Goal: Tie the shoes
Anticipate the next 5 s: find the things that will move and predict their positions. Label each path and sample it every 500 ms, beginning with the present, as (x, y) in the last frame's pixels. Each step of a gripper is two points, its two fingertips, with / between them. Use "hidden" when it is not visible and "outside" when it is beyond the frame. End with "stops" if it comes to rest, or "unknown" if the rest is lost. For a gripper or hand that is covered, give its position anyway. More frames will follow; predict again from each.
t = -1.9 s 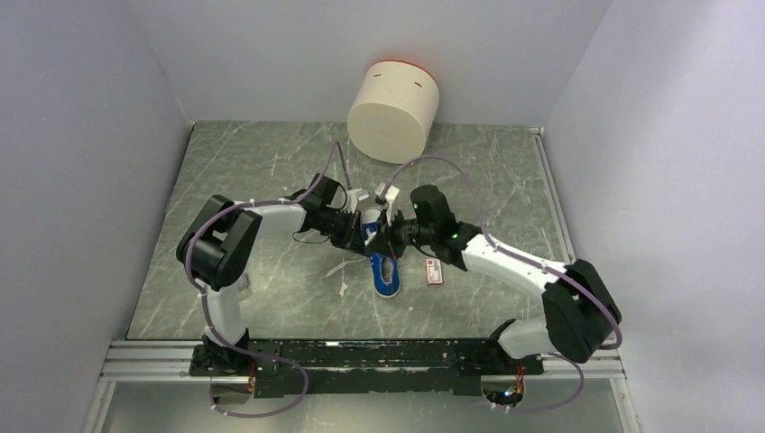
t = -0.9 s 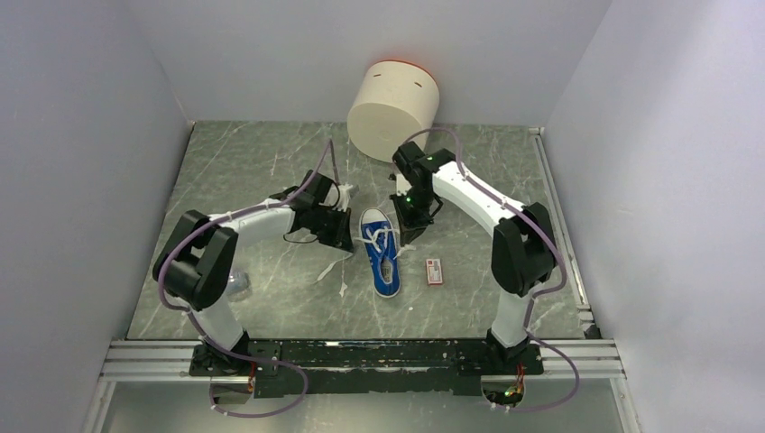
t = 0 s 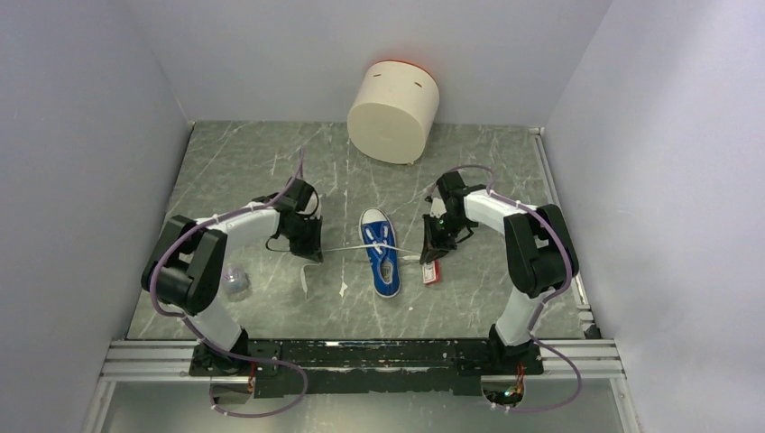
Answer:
robot's left gripper: (321, 260)/(321, 260) (322, 264)/(324, 264) (322, 228)/(351, 240) (332, 238)/(350, 257) (341, 247)/(350, 255) (344, 250)/(347, 253) (349, 243)/(350, 244) (367, 234)/(368, 234) (378, 235)/(379, 236) (381, 262)/(381, 263) (384, 263)/(385, 264)
robot's right gripper: (423, 262)/(423, 262) (430, 253)/(431, 253) (424, 215)/(440, 213) (428, 219)/(441, 216) (410, 247)/(426, 244) (413, 251)/(426, 245) (442, 211)/(442, 211) (419, 190)/(419, 190) (370, 181)/(370, 181) (321, 255)/(325, 256) (382, 181)/(401, 188)

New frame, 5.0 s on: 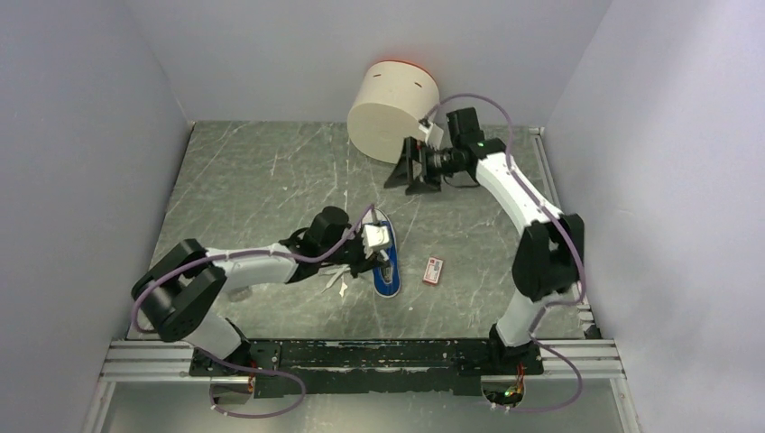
white shoelace: (359, 260) (363, 261) (363, 259) (363, 258) (363, 258) (363, 258) (366, 258) (375, 255) stops
robot's left gripper: (386, 262)/(386, 262) (388, 254)/(388, 255) (384, 248)/(385, 248) (383, 248)/(384, 249) (382, 249)/(382, 249) (372, 249)/(372, 250) stops
robot's right gripper: (385, 186)/(405, 193) (400, 227)/(413, 235) (337, 297)/(354, 277) (324, 295)/(347, 286) (337, 285)/(341, 284) (345, 290)/(345, 290) (378, 281)/(378, 281) (416, 254)/(416, 254) (420, 269)/(420, 269) (385, 255)/(402, 238) (382, 260)/(385, 247)

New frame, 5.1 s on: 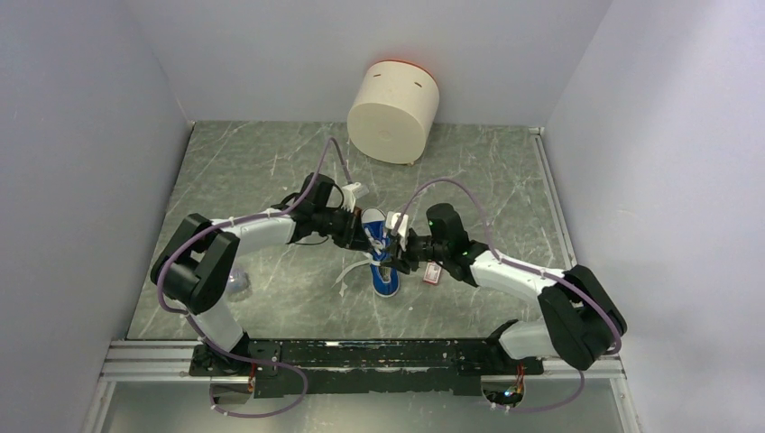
robot's left gripper: (371, 248)/(372, 248) (369, 246)/(369, 246) (367, 248)/(367, 249) (364, 255)/(364, 255) (353, 263)/(357, 264) (345, 233)/(362, 241) (360, 235)/(373, 239) (370, 238)/(377, 240) (370, 248)/(375, 249) stops
robot's right gripper: (380, 262)/(382, 251) (376, 265)/(377, 259) (382, 251)/(382, 251) (384, 250)/(384, 250) (383, 251)/(383, 251) (383, 256)/(383, 256) (382, 255)/(382, 255) (380, 254)/(380, 254) (381, 249)/(381, 249) (379, 246)/(379, 246) (379, 243)/(388, 235)

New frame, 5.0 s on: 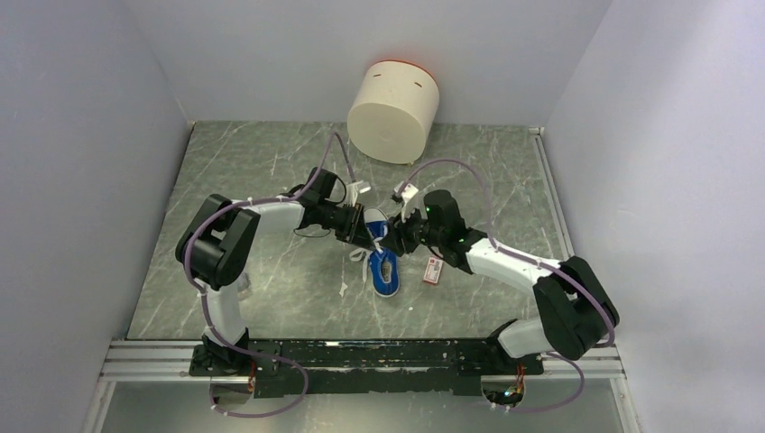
robot's right gripper: (380, 242)/(388, 233) (376, 236)/(382, 231) (379, 240)/(379, 240) (378, 242)/(378, 242) (373, 249)/(375, 247) (382, 240)/(390, 233) (386, 235)/(388, 234) (383, 242)/(384, 242) (382, 243)/(383, 243) (388, 237)/(390, 236) (381, 245)/(381, 245)

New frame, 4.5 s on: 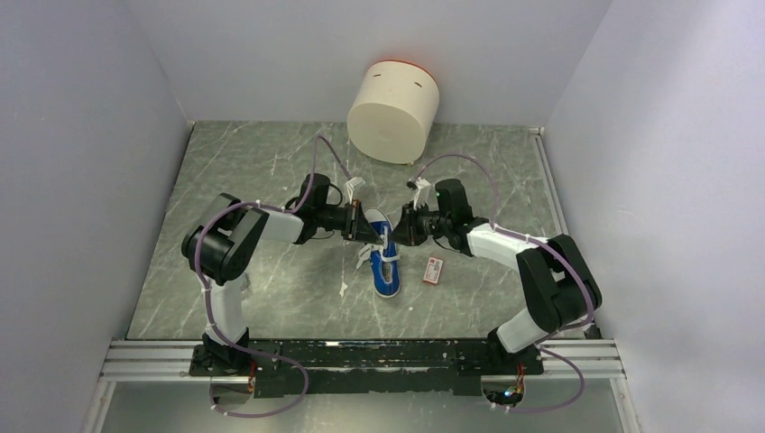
robot's right gripper: (388, 238)/(390, 237) (381, 245)/(381, 245) (377, 246)/(377, 245) (374, 248)/(378, 246) (378, 246)/(378, 246) stops

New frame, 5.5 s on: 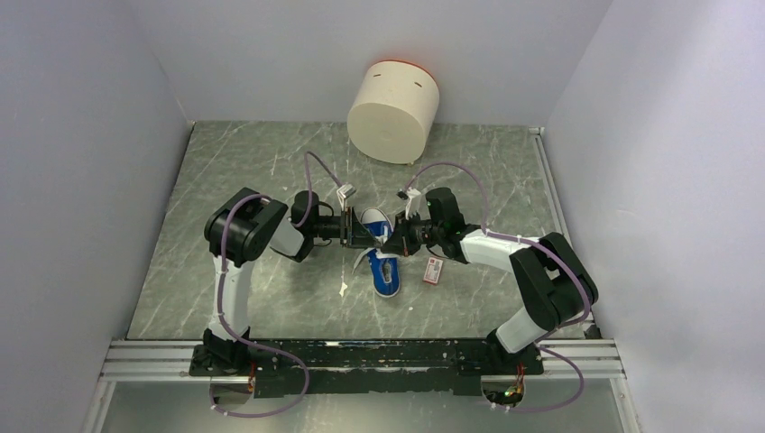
robot's right gripper: (382, 248)/(382, 248) (381, 246)/(389, 241) (397, 237)/(405, 236) (388, 240)/(389, 240) (386, 246)/(386, 246) (380, 249)/(381, 249) (379, 248)/(382, 247) (378, 248)/(380, 248) (378, 247)/(380, 247) (392, 234)/(397, 233) (389, 238)/(390, 238)

